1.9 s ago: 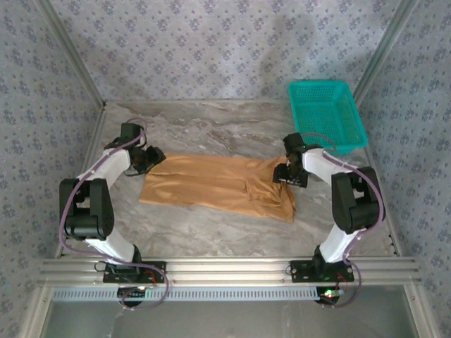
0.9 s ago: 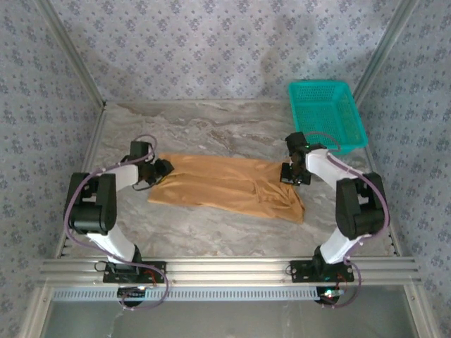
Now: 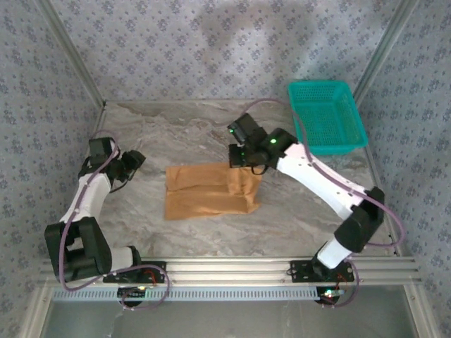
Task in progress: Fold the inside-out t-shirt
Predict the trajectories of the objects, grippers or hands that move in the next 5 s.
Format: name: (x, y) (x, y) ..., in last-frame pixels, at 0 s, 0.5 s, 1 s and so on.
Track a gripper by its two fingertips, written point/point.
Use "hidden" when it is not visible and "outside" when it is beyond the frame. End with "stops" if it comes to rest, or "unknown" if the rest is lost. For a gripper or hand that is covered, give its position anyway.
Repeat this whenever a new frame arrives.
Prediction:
robot's left gripper: (138, 167)/(143, 159) (136, 174)/(141, 166) (135, 176)/(139, 167) (195, 174)/(206, 170) (206, 186)/(220, 185) (198, 192)/(199, 192) (161, 215)/(177, 212) (179, 184)/(198, 182) (188, 183)/(192, 183) (158, 174)/(166, 173) (188, 166)/(201, 164)
robot's right gripper: (238, 157)/(238, 157) (201, 169)/(201, 169) (181, 179)/(196, 174) (245, 171)/(247, 172) (239, 170)/(240, 170) (239, 170)/(239, 170) (239, 169)/(239, 169) (238, 169)/(239, 169) (228, 172)/(229, 172) (227, 181)/(228, 181) (231, 173)/(232, 174)

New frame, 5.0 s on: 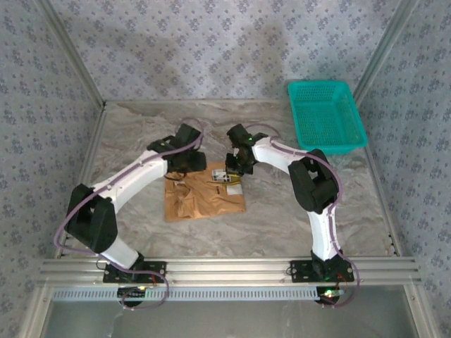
orange t-shirt: (204, 190) (204, 190) (204, 190) (204, 190) (210, 193) (211, 196) (210, 194) (209, 190) stops
robot's left gripper: (187, 165)/(200, 164) (192, 194)/(202, 191) (162, 207)/(173, 201) (189, 195)/(200, 191) (189, 178)/(199, 176) (178, 166)/(190, 164) (183, 177)/(190, 175) (183, 162)/(183, 162) (174, 165)/(181, 164) (162, 167)/(174, 163) (158, 176)/(168, 170)
robot's right gripper: (230, 174)/(232, 174) (235, 171)/(236, 171) (236, 171)/(237, 171) (227, 165)/(228, 166) (245, 198)/(245, 198) (229, 170)/(242, 170) (228, 165)/(231, 164) (231, 155)/(231, 155) (227, 151)/(230, 151) (226, 158)/(244, 159) (221, 161)/(232, 160)

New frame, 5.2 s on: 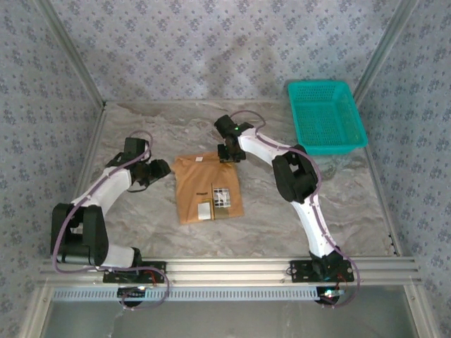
orange t-shirt: (208, 187) (209, 188) (211, 188) (212, 188) (213, 184) (213, 165) (211, 144) (210, 154) (209, 168) stops
robot's left gripper: (157, 177)/(167, 171) (174, 173)/(183, 167) (183, 166)/(193, 161) (199, 163)/(200, 163) (195, 156)/(195, 156) (190, 146)/(191, 146) (188, 106)/(189, 106) (190, 171)/(191, 171) (184, 157)/(184, 157) (176, 163)/(191, 158) (144, 150)/(169, 148)
robot's right gripper: (225, 161)/(230, 161) (235, 165)/(237, 165) (234, 165)/(236, 165) (234, 165)/(236, 165) (235, 159)/(236, 159) (235, 144)/(236, 144) (235, 102)/(235, 102) (229, 173)/(230, 173) (230, 149)/(231, 149) (227, 154)/(239, 155) (270, 142)/(296, 143)

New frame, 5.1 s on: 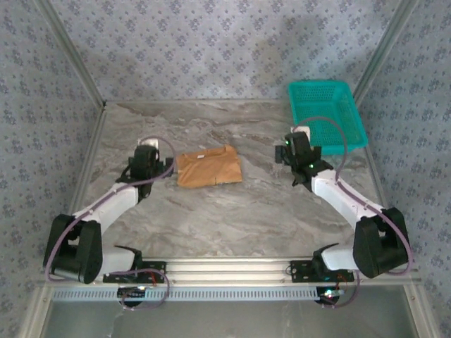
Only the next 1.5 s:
robot's left gripper: (141, 160)/(166, 160) (119, 168)/(145, 165) (123, 167)/(147, 164) (128, 163)/(152, 160)
robot's right gripper: (283, 149)/(309, 150) (304, 170)/(329, 172) (303, 164)/(328, 166) (303, 162)/(328, 164)

